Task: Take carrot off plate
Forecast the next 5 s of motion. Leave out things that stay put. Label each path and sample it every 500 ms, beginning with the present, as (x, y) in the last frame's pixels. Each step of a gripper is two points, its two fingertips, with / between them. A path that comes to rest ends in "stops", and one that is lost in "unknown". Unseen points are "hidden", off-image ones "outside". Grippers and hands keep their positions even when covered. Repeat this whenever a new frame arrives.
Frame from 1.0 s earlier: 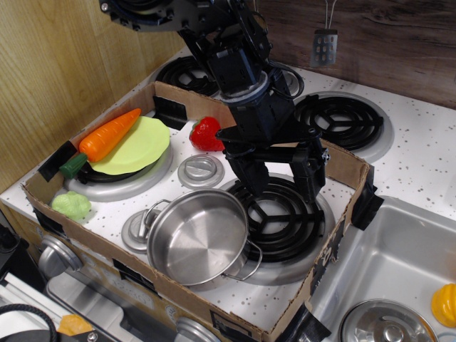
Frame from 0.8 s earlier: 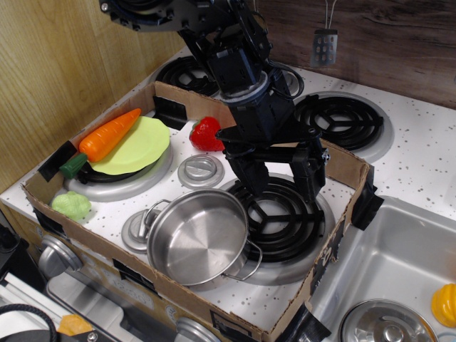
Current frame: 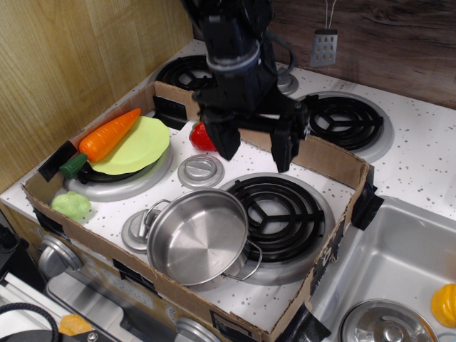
orange toy carrot: (104, 140) (104, 140) (104, 140) (104, 141) (104, 142) (107, 144) (108, 143) (109, 139) (110, 114) (183, 125) (249, 155)
black robot gripper: (228, 159)/(283, 171) (163, 126)/(211, 140) (103, 116)/(145, 135) (84, 130)/(122, 149) (81, 144)/(118, 162) (85, 149)/(123, 168) (90, 145)/(129, 165) (93, 142)/(120, 157) (95, 115)/(123, 130) (167, 128)/(206, 137) (232, 163)/(274, 165)

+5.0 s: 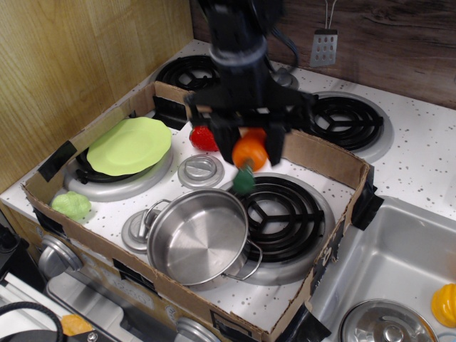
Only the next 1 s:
orange toy carrot: (249, 155) (255, 216) (276, 230)
black robot gripper: (232, 163)/(274, 165) (236, 218)/(280, 220) (256, 232)/(301, 232)

